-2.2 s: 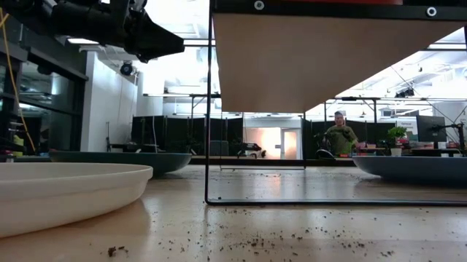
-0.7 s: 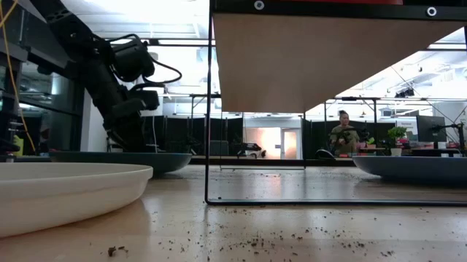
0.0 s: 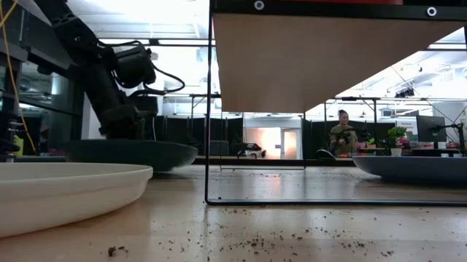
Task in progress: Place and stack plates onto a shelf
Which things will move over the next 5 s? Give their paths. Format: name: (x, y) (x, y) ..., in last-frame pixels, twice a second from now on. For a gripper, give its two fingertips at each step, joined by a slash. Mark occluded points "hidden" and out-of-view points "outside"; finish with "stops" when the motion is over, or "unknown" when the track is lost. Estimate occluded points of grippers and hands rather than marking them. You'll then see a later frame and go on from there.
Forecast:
dark green plate: (130, 155) (136, 151) (154, 108) (184, 55) (217, 31) hidden hidden hidden hidden hidden hidden
robot's left gripper: (137, 167)/(138, 167) (145, 136)/(145, 135) (142, 89)/(142, 89) (159, 47)/(159, 47) (205, 25)/(205, 25) (240, 48)/(240, 48) (248, 73)/(248, 73) (246, 72)/(249, 70) (245, 73)/(249, 69) (238, 52)/(242, 48) (227, 53)/(230, 48)
robot's right gripper: (319, 43)/(319, 43) (319, 45)/(319, 45) (319, 47)/(319, 47) (320, 50)/(320, 50) (319, 47)/(319, 47) (319, 46)/(319, 46) (319, 46)/(319, 46) (319, 46)/(319, 46) (319, 46)/(319, 46) (319, 46)/(319, 46) (307, 55)/(307, 55)

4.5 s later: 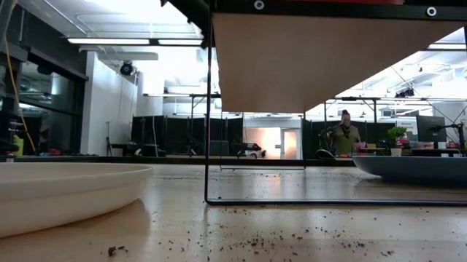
robot's left gripper: (238, 52)/(242, 48) (227, 53)/(230, 48) (196, 22)/(196, 15) (186, 37)/(187, 31) (192, 53)/(194, 48) (213, 64)/(216, 61) (221, 72)/(224, 68) (222, 77)/(225, 74) (217, 60)/(220, 55) (195, 40)/(194, 32) (185, 41)/(183, 33)
robot's right gripper: (319, 46)/(319, 46) (307, 55)/(307, 55) (297, 78)/(297, 78) (292, 90)/(292, 90) (290, 79)/(290, 79) (290, 82)/(290, 82) (290, 82)/(290, 82) (289, 81)/(289, 81) (291, 71)/(291, 71) (314, 57)/(314, 57) (346, 106)/(346, 106)

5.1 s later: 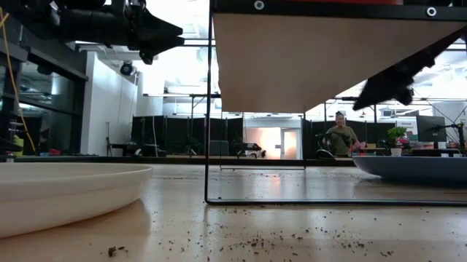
blue plate: (429, 167) (429, 167) (429, 167) (429, 167) (429, 167) (429, 167) (429, 167) (426, 167) (410, 164) (386, 120) (359, 70)
robot's right gripper: (354, 117)/(354, 117) (388, 153)/(388, 153) (395, 173)/(395, 173) (385, 156)/(385, 156) (418, 162)/(418, 162) (412, 162)/(413, 162) (420, 167)/(427, 166) (428, 174)/(434, 174) (434, 172)/(434, 172) (409, 106)/(409, 106) (372, 38)/(372, 38)

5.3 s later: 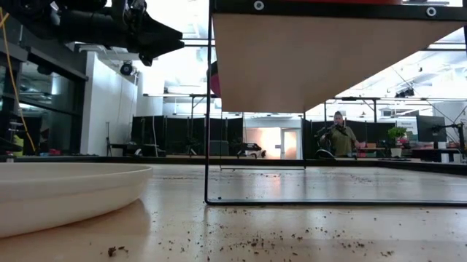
robot's right gripper: (348, 8)/(348, 8) (323, 8)/(323, 8) (329, 8)/(329, 8) (330, 16)/(330, 16) (329, 15)/(330, 19) (336, 8)/(337, 25) (365, 39)/(370, 41) (345, 51)/(348, 60) (317, 28)/(317, 37) (313, 29)/(314, 38) (313, 26)/(314, 35)

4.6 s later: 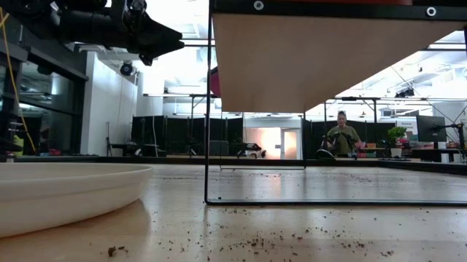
cream plate: (36, 194) (36, 194) (36, 194) (36, 194) (36, 194) (36, 194) (35, 194) (35, 194) (39, 193) (47, 183) (94, 153)
robot's left gripper: (184, 45)/(183, 38) (184, 45)/(183, 39) (184, 45)/(183, 36) (164, 66)/(153, 52) (114, 129)/(96, 117) (110, 174)/(90, 171) (109, 176)/(89, 175) (113, 144)/(90, 136) (102, 185)/(77, 184) (86, 180)/(84, 180) (149, 121)/(149, 121)
robot's right gripper: (313, 28)/(314, 37) (313, 26)/(314, 36) (313, 26)/(314, 36) (313, 27)/(314, 37) (313, 32)/(314, 41) (314, 37)/(314, 46) stops

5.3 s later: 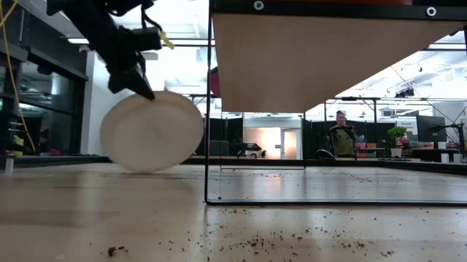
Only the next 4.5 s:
cream plate: (152, 132) (187, 36) hidden hidden hidden hidden hidden hidden hidden hidden
robot's left gripper: (153, 97)/(153, 97) (165, 22)/(165, 22) (210, 21)/(210, 21) (234, 62)/(234, 62) (242, 66)/(242, 66) (243, 66)/(243, 66) (238, 71)/(238, 71) (237, 72)/(239, 70) (230, 49)/(234, 43) (205, 36)/(207, 29)
robot's right gripper: (314, 41)/(315, 49) (313, 44)/(314, 52) (312, 44)/(314, 52) (316, 29)/(317, 37) (318, 28)/(319, 38) stops

